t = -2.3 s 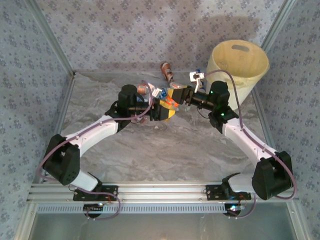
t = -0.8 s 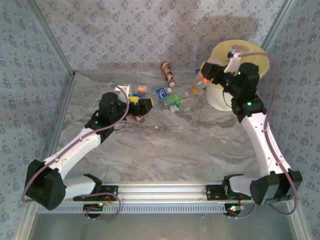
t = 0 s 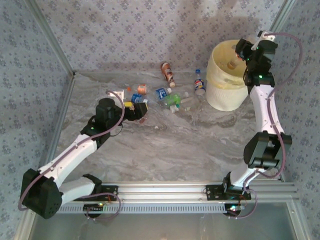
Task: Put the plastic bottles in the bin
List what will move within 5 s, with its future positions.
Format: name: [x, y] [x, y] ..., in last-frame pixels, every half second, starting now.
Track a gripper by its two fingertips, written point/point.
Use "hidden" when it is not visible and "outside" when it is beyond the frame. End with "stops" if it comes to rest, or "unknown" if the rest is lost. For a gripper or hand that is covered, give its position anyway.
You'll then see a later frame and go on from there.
clear bottle with bright orange label: [239, 56] hidden [238, 73] stops
clear bottle with green neck band: [185, 104] [185, 104] [185, 104] [185, 104] [185, 104] [185, 105] [188, 111] [191, 118] [191, 120] [191, 120] [193, 124]
robot's left gripper: [132, 104]/[145, 104] [126, 107]/[141, 105] [122, 111]/[137, 107] [117, 116]/[131, 109] [117, 118]/[130, 110] [116, 118]/[129, 110] [115, 121]/[128, 113] [115, 121]/[128, 113] [117, 123]/[129, 114] stops
robot's right gripper: [243, 41]/[254, 45] [244, 56]/[257, 57] [244, 56]/[262, 59] [224, 47]/[246, 50] [185, 82]/[203, 85] [188, 99]/[201, 110] [186, 98]/[196, 110] [191, 110]/[200, 120] [190, 111]/[204, 120] [191, 114]/[203, 121] [194, 118]/[202, 122]

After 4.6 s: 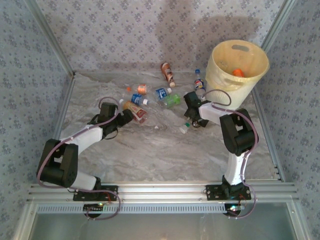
clear bottle with green neck band: [191, 120] [194, 125] [192, 121] [194, 91] [224, 64] [242, 47] hidden hidden hidden hidden hidden
robot's left gripper: [117, 124]/[130, 115] [118, 124]/[130, 116] [118, 124]/[131, 116] [118, 123]/[131, 115] [118, 123]/[131, 114] [117, 122]/[130, 114] [116, 123]/[129, 114] [119, 123]/[131, 114] [122, 121]/[135, 113] [128, 117]/[142, 109] [126, 116]/[139, 106]
robot's right gripper: [191, 115]/[203, 121] [193, 118]/[202, 121] [188, 111]/[196, 113] [189, 80]/[198, 81] [239, 37]/[249, 42] [247, 33]/[258, 38] [243, 33]/[262, 41] [228, 50]/[248, 53] [213, 83]/[231, 79] [204, 88]/[221, 85] [205, 90]/[222, 87]

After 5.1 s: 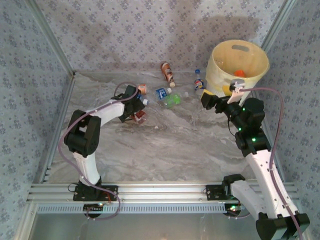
tea bottle with red and gold label: [134, 112] [136, 114] [137, 116] [141, 115] [146, 111] [152, 106] [160, 103] [177, 98] [204, 83] [234, 65] hidden
robot's left gripper: [126, 116]/[139, 107] [121, 114]/[133, 105] [127, 115]/[136, 109] [138, 112]/[146, 107] [146, 104]/[155, 101] [149, 103]/[157, 100] [149, 102]/[161, 97] [138, 95]/[151, 89] [118, 107]/[131, 98] [113, 110]/[127, 100] [111, 111]/[125, 101]
robot's right gripper: [204, 90]/[222, 87] [203, 92]/[221, 89] [189, 108]/[204, 105] [171, 121]/[184, 122] [157, 113]/[167, 115] [149, 114]/[159, 116] [153, 115]/[160, 115] [169, 110]/[178, 111] [197, 81]/[207, 81] [231, 62]/[243, 64] [237, 62]/[253, 67]

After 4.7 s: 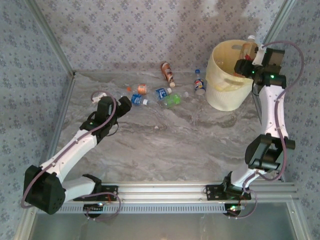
tea bottle with red and gold label: [246, 58] hidden hidden hidden [249, 75] stops
blue-label bottle with white cap: [134, 99] [134, 99] [134, 99] [134, 99] [134, 99] [134, 99] [134, 99] [134, 100] [131, 103] [136, 108] [147, 111]
robot's left gripper: [112, 111]/[126, 101] [111, 111]/[125, 101] [114, 114]/[128, 104] [116, 116]/[129, 106] [116, 112]/[127, 100] [119, 101]/[126, 87] [121, 101]/[127, 89] [123, 101]/[128, 92] [120, 101]/[125, 92] [127, 100]/[135, 95] [141, 99]/[149, 96]
robot's right gripper: [238, 65]/[250, 68] [237, 62]/[255, 67] [240, 61]/[259, 68] [219, 75]/[237, 76] [217, 89]/[236, 88] [217, 91]/[236, 91] [218, 93]/[238, 92] [219, 94]/[239, 93] [212, 100]/[231, 98] [194, 109]/[209, 107] [167, 112]/[180, 107]

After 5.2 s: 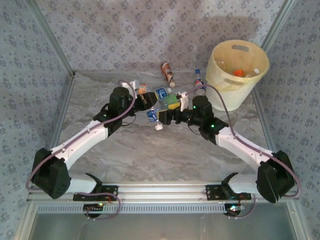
blue-label bottle with white cap: [151, 111] [158, 110] [166, 107] [185, 106] [210, 81] [223, 71] [237, 62] [245, 56] hidden hidden hidden
robot's left gripper: [149, 98]/[156, 95] [154, 97]/[162, 95] [153, 95]/[166, 92] [149, 95]/[161, 90] [132, 101]/[145, 94] [129, 104]/[143, 97] [127, 105]/[141, 98] [126, 106]/[140, 99] [129, 109]/[143, 102] stops
robot's right gripper: [157, 113]/[169, 107] [152, 113]/[159, 110] [158, 110]/[166, 107] [177, 106]/[185, 106] [202, 81]/[213, 81] [232, 50]/[243, 53] [240, 51]/[252, 54] [236, 55]/[253, 59] [218, 55]/[238, 56] [177, 77]/[195, 72] [188, 90]/[203, 87]

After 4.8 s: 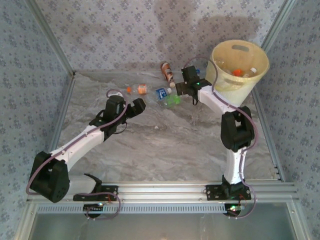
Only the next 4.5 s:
Pepsi bottle with blue cap: [199, 83] [199, 83] [199, 84] [196, 104] [192, 116] [190, 114] [192, 109] [194, 103] [208, 84] [235, 53]
robot's right gripper: [182, 88]/[199, 84] [194, 91]/[206, 89] [196, 94]/[205, 93] [195, 110]/[204, 109] [187, 126]/[200, 125] [185, 118]/[199, 118] [188, 118]/[197, 117] [189, 106]/[198, 105] [199, 84]/[208, 83] [231, 48]/[241, 50]

